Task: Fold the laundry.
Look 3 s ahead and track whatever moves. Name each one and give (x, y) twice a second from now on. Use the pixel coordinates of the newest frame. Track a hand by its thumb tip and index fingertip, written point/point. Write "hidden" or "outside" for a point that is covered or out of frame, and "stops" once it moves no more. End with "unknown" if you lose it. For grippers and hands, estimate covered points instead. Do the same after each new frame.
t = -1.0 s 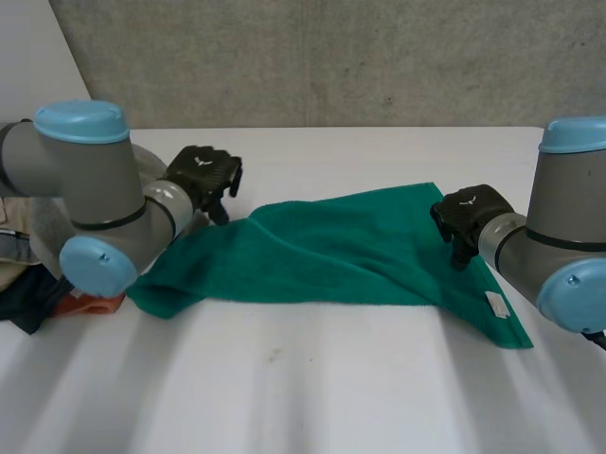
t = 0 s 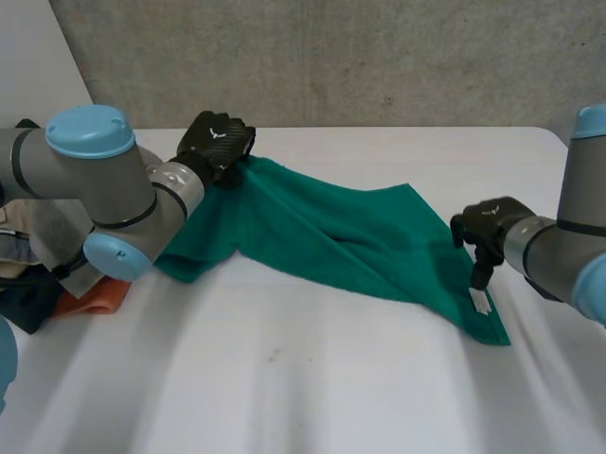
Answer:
green towel: (330, 239) (327, 237) (336, 190) (346, 134) (350, 103) (371, 199) (375, 219)
left robot hand: (232, 184)/(243, 163) (234, 181)/(243, 160) (208, 140)/(212, 123) (202, 67)/(207, 53) (188, 140)/(194, 123) (195, 218)/(201, 196) (200, 228)/(205, 206)
right robot hand: (477, 288)/(458, 245) (464, 305)/(454, 283) (556, 186)/(549, 169) (543, 81)/(539, 68) (517, 138)/(507, 119) (507, 252)/(485, 218) (494, 296)/(471, 253)

